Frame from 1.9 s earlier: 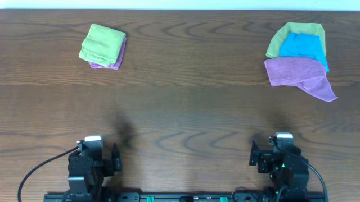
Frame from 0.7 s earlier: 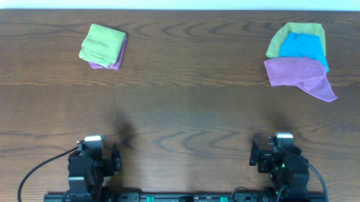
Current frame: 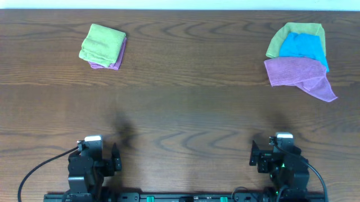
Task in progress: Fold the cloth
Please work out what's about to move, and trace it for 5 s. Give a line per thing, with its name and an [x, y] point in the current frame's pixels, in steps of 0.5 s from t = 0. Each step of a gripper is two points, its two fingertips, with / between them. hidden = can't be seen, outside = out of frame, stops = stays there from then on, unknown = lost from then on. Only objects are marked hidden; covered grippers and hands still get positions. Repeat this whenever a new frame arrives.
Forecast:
purple cloth with white tag: [301, 76] [301, 76] [301, 76] [301, 76] [301, 76] [301, 76] [301, 76] [301, 75] [295, 71] [267, 88] [228, 96]
robot's right gripper: [253, 142]/[283, 143] [257, 138]/[286, 141] [282, 101]/[314, 110] [289, 74]/[319, 83] [287, 68]/[315, 78] [284, 67]/[308, 75] [284, 67]/[306, 75] [287, 72]/[295, 75] [297, 69]/[297, 69] [275, 81]/[275, 81] [230, 120]/[230, 120]

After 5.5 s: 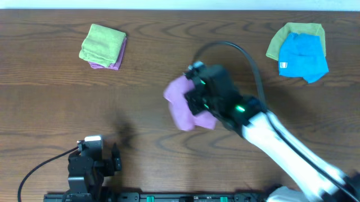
purple cloth with white tag: [190, 104] [186, 102] [182, 100] [181, 99] [181, 99] [181, 98] [175, 91] [178, 82] stops
robot's right gripper: [181, 93]/[191, 88] [178, 85]/[197, 77] [167, 93]/[181, 87] [163, 95]/[177, 92] [160, 92]/[172, 90] [162, 87]/[163, 87] [157, 60]/[157, 60] [179, 42]/[196, 41] [185, 73]/[203, 72] [195, 103]/[213, 97] [200, 113]/[213, 106]

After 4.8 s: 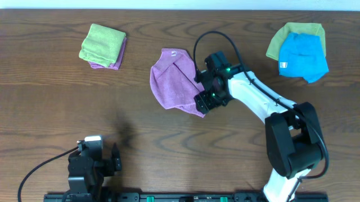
purple cloth with white tag: [178, 82] [178, 82] [178, 82] [201, 93] [213, 99] [216, 100] [218, 100] [215, 103] [205, 107] [199, 108] [199, 108]
robot's left gripper: [87, 147]/[115, 145] [87, 147]/[115, 145] [87, 147]/[115, 145] [87, 147]/[115, 145] [87, 146]/[115, 145] [100, 135]/[127, 136] [103, 130]/[128, 129] [108, 132]/[133, 130] [108, 130]/[132, 129] [111, 131]/[134, 128] [131, 126]/[150, 120]
robot's right gripper: [198, 110]/[213, 102] [199, 107]/[209, 101] [203, 105]/[203, 105] [218, 93]/[218, 93] [233, 96]/[248, 90] [205, 123]/[218, 116] [197, 127]/[209, 118] [205, 123]/[205, 123] [167, 111]/[179, 100] [185, 106]/[202, 97] [214, 106]/[234, 102]

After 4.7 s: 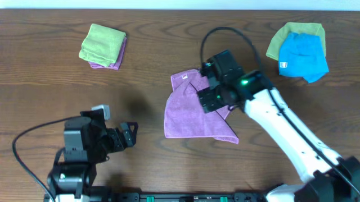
purple cloth with white tag: [199, 108] [199, 108] [199, 108] [199, 108] [200, 107] [200, 107] [197, 109] [188, 115] [184, 118] stops
robot's left gripper: [115, 128]/[137, 124] [138, 132]/[156, 122] [154, 132]/[170, 121] [159, 132]/[174, 119] [168, 134]/[182, 121] [175, 129]/[176, 129] [165, 114]/[165, 114] [153, 121]/[153, 121] [148, 132]/[148, 132] stops
robot's right gripper: [202, 101]/[221, 94] [217, 112]/[238, 108] [217, 115]/[237, 111] [216, 115]/[238, 111] [216, 115]/[238, 111] [215, 115]/[237, 112] [214, 116]/[238, 113] [209, 139]/[230, 139] [209, 149]/[227, 153] [198, 154]/[215, 159] [190, 148]/[202, 152]

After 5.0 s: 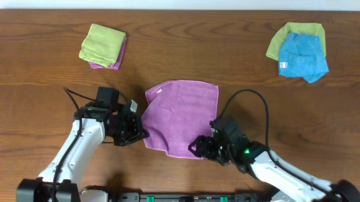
purple cloth with white tag: [182, 118] [183, 123] [187, 127] [190, 122] [189, 114] [189, 110] [188, 106] [187, 103] stops
robot's left gripper: [148, 134]/[148, 134] [147, 143]/[147, 142] [153, 150]/[154, 150] [158, 139]/[158, 139] [158, 117]/[159, 117] [158, 109]/[158, 109] [157, 103]/[158, 103] [156, 103]/[157, 102] [142, 104]/[161, 98] [150, 91]/[152, 90] [162, 97]/[162, 97]
robot's right gripper: [190, 148]/[202, 152] [208, 153]/[208, 153] [217, 153]/[217, 153] [222, 141]/[222, 141] [223, 116]/[223, 116] [220, 103]/[220, 103] [218, 94]/[218, 94] [220, 95]/[225, 95] [226, 92]/[237, 94] [227, 94]/[243, 99] [222, 95]/[237, 104]

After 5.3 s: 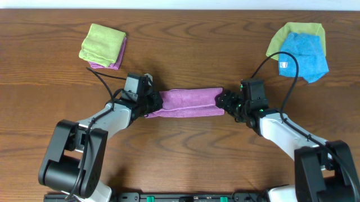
purple cloth with white tag: [186, 103] [186, 103] [185, 103] [184, 101] [180, 99] [176, 98] [175, 99] [176, 99] [177, 99] stops
robot's left gripper: [162, 101]/[163, 101] [162, 102]/[162, 102] [161, 103]/[162, 103] [161, 103]/[162, 103] [162, 100]/[162, 100] [162, 101]/[162, 101] [163, 93]/[163, 92] [175, 101]/[175, 101] [175, 107]/[175, 107] [174, 99]/[175, 99] [175, 98]/[175, 98]
robot's right gripper: [216, 97]/[230, 107] [214, 94]/[226, 104] [208, 94]/[214, 99] [207, 92]/[207, 92] [196, 86]/[196, 86] [192, 86]/[192, 86] [194, 86]/[194, 86] stops

